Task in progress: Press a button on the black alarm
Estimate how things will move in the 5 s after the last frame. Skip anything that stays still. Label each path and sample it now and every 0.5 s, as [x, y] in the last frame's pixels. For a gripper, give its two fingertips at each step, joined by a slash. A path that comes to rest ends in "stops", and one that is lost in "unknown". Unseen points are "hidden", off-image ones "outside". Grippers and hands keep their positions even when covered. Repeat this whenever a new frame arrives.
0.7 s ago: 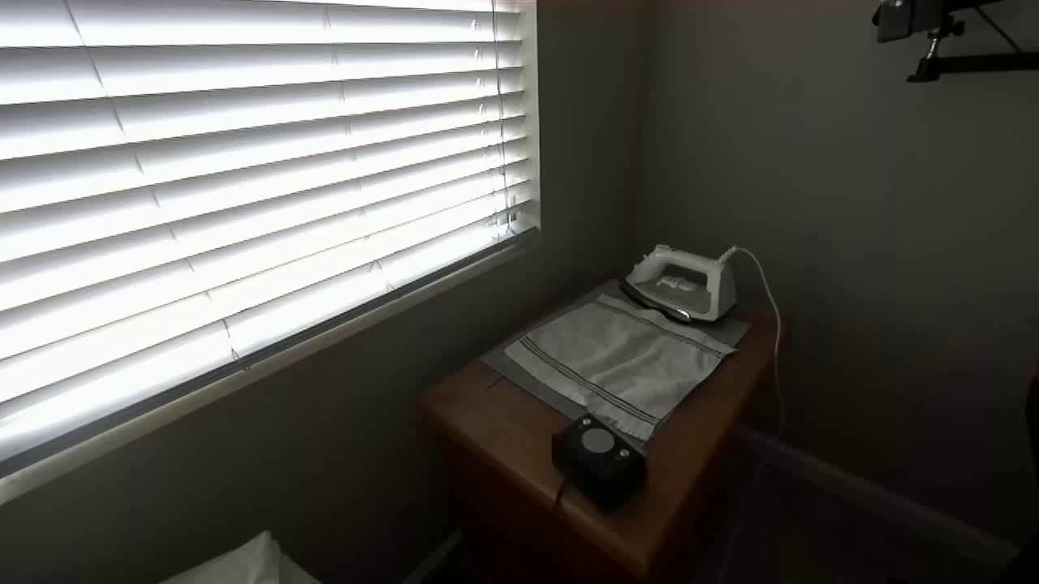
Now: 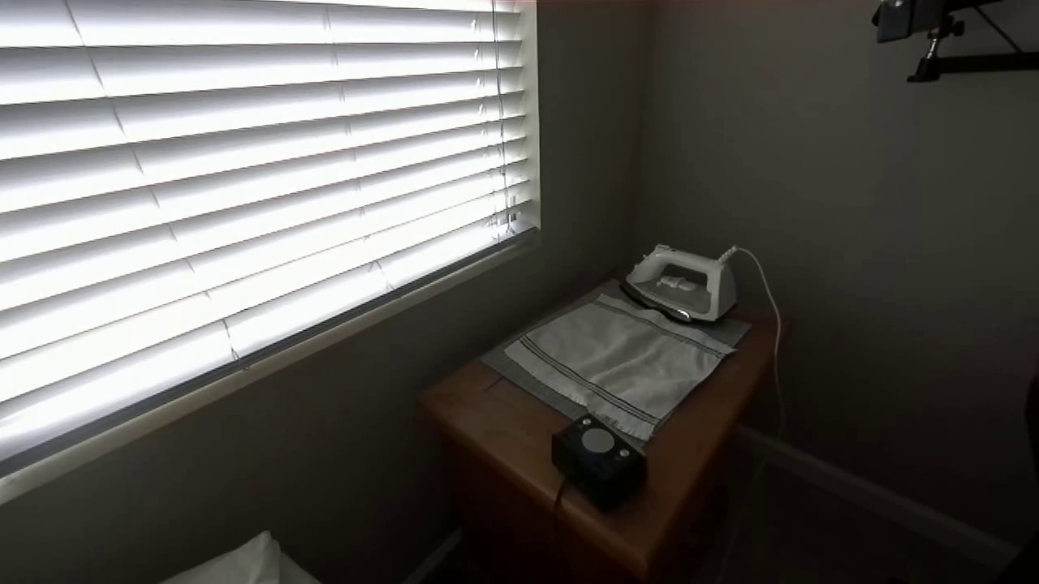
gripper: [921, 30]/[893, 41] [902, 63]/[884, 71] [798, 198]/[755, 221] [737, 310]/[681, 343] [735, 298]/[677, 329] [728, 324]/[672, 359] [676, 401]/[638, 426] [612, 444]/[605, 447] [591, 457]/[590, 457] [591, 458]/[590, 458] [589, 447]/[589, 447]

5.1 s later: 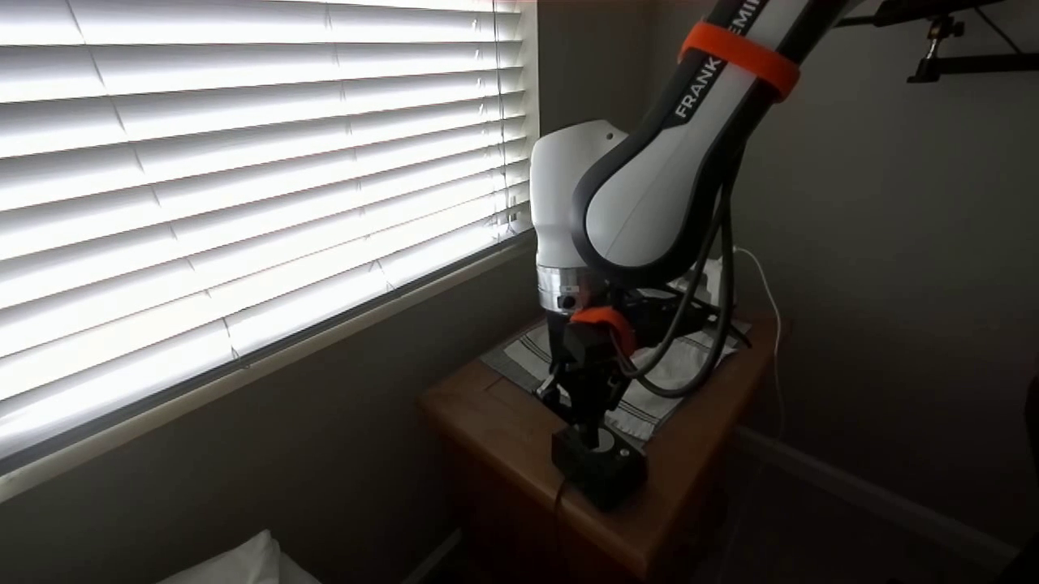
gripper: [589, 446]/[589, 446] [590, 443]/[589, 443] [590, 448]/[589, 449] [586, 448]/[585, 449] [586, 440]/[585, 441] [596, 434]/[596, 434] [618, 437]/[617, 438] [625, 446]/[625, 446] [623, 447]/[623, 448] [612, 416]/[612, 416] [601, 348]/[572, 355]

